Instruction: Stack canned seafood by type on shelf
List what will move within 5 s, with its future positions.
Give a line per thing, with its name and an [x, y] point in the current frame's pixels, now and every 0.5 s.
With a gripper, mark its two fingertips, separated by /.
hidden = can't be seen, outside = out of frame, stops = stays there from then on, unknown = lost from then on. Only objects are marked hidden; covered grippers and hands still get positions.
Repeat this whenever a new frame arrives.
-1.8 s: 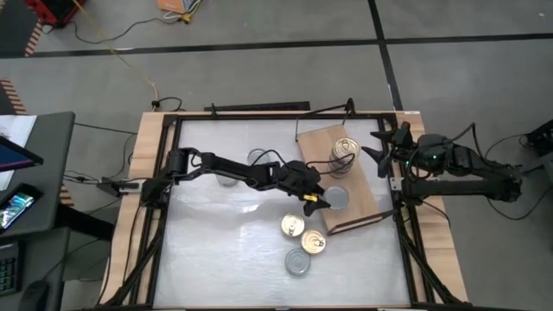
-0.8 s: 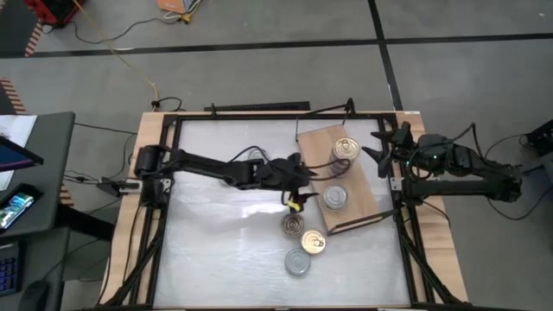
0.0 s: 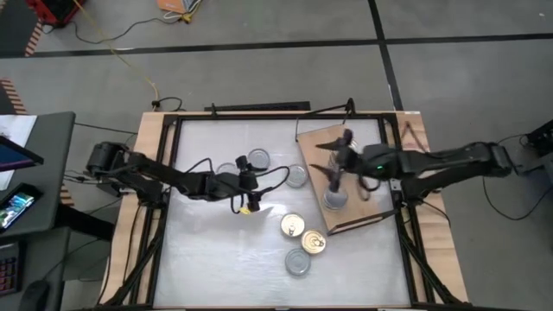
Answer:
robot's left gripper: [268, 170]/[273, 186] [264, 174]/[268, 190] [259, 176]/[263, 193] [254, 169]/[259, 184] [254, 169]/[259, 184] [254, 169]/[259, 184] [253, 168]/[259, 184] [256, 174]/[260, 190] [258, 177]/[262, 193] [259, 178]/[262, 194] [252, 160]/[259, 175]
robot's right gripper: [310, 165]/[315, 147] [288, 190]/[291, 172] [288, 195]/[289, 182] [292, 190]/[292, 180] [295, 189]/[295, 181] [296, 189]/[296, 183] [295, 192]/[294, 189] [294, 192]/[293, 189] [300, 183]/[300, 180] [287, 187]/[294, 170] [280, 188]/[293, 173]

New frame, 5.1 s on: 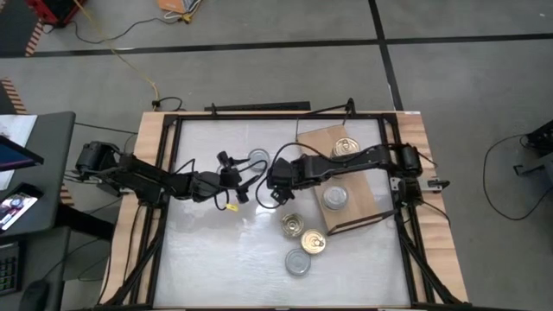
silver can: hidden hidden hidden hidden hidden hidden [283, 187] hidden hidden hidden [288, 175]
robot's left gripper: [251, 160]/[259, 174] [251, 160]/[258, 175] [251, 160]/[258, 175] [255, 168]/[260, 183] stops
robot's right gripper: [280, 188]/[292, 173] [281, 193]/[291, 179] [288, 190]/[289, 187] [297, 184]/[301, 177] [281, 193]/[284, 182] [286, 182]/[288, 175] [285, 181]/[287, 176] [286, 177]/[289, 172] [290, 164]/[292, 160] [283, 183]/[284, 178] [285, 184]/[285, 179]

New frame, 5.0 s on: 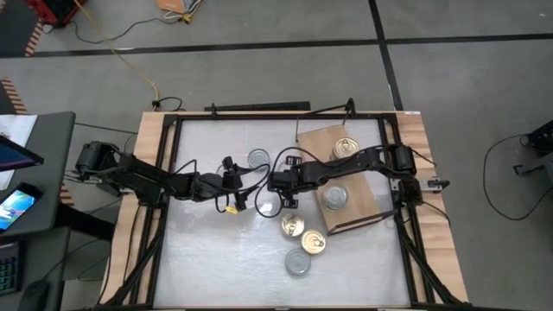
silver can: [288, 175] [287, 175] [286, 178] hidden hidden hidden hidden hidden hidden hidden [296, 185]
robot's left gripper: [255, 170]/[260, 186] [255, 170]/[260, 185] [255, 170]/[260, 185] [255, 170]/[260, 185] [255, 171]/[260, 186] [255, 171]/[260, 186] [256, 170]/[260, 186] [255, 169]/[260, 184] [255, 169]/[260, 184] [248, 158]/[256, 173] [248, 164]/[254, 180]
robot's right gripper: [285, 184]/[285, 179] [285, 188]/[285, 185] [286, 194]/[286, 193] [288, 198]/[288, 196] [288, 199]/[287, 198] [281, 196]/[278, 181] [284, 189]/[281, 173] [285, 191]/[282, 176] [288, 192]/[286, 181] [291, 189]/[290, 181] [294, 185]/[293, 178]

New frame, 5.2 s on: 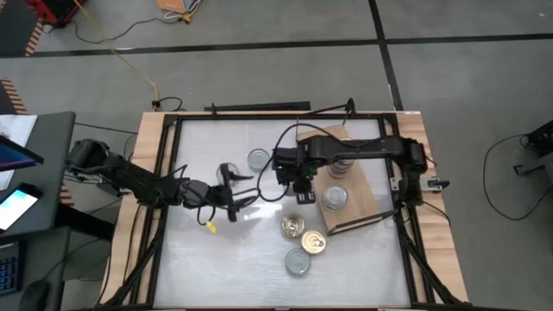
silver can: [296, 185] [317, 198] [325, 201] [332, 203] [335, 200] [337, 198] [338, 196] stops
robot's left gripper: [254, 178]/[257, 195] [265, 195]/[266, 212] [265, 192]/[266, 209] [265, 191]/[267, 207] [267, 185]/[269, 202] stops
robot's right gripper: [296, 189]/[295, 181] [320, 200]/[319, 192] [332, 206]/[332, 199] [333, 206]/[334, 201] [336, 200]/[337, 197] [338, 198]/[340, 196] [342, 193]/[343, 192] [342, 192]/[343, 191] [340, 192]/[343, 191] [341, 193]/[344, 193] [343, 192]/[348, 193]

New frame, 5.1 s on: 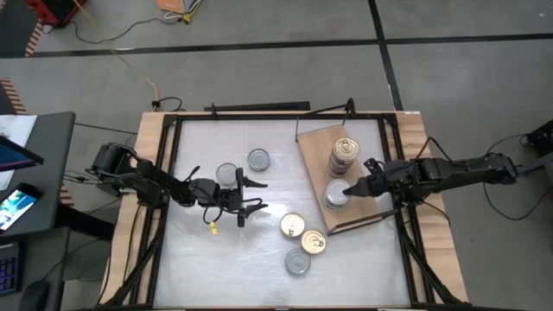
robot's left gripper: [268, 187]/[269, 205] [268, 187]/[269, 205] [268, 186]/[269, 204] [265, 180]/[267, 197] [234, 180]/[237, 195] [227, 182]/[228, 189] [227, 186]/[227, 186] [233, 199]/[233, 199] [245, 196]/[247, 205] [240, 179]/[238, 197] [236, 177]/[234, 193]
robot's right gripper: [343, 192]/[348, 193] [343, 199]/[349, 199] [342, 196]/[346, 192] [324, 201]/[324, 185] [326, 186]/[327, 165] [326, 179]/[328, 159] stops

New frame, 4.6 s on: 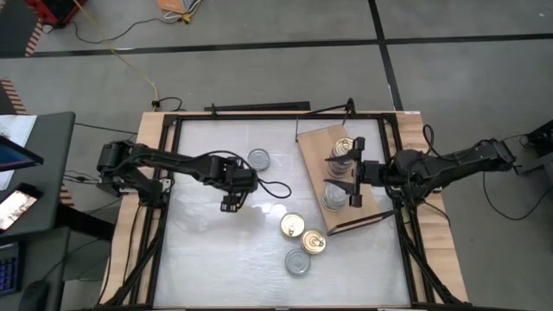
silver can: hidden hidden [226, 185] hidden hidden [335, 194] stops
robot's left gripper: [241, 178]/[239, 195] [233, 179]/[230, 194] [230, 183]/[230, 191] [255, 188]/[254, 195] [313, 186]/[313, 193] [330, 186]/[331, 191] [333, 185]/[335, 188] [332, 186]/[335, 188] [333, 187]/[336, 191] [331, 187]/[335, 194] [326, 183]/[330, 192]
robot's right gripper: [325, 178]/[326, 159] [325, 178]/[326, 159] [325, 178]/[326, 159] [346, 179]/[345, 160] [354, 187]/[351, 168] [366, 188]/[361, 168] stops

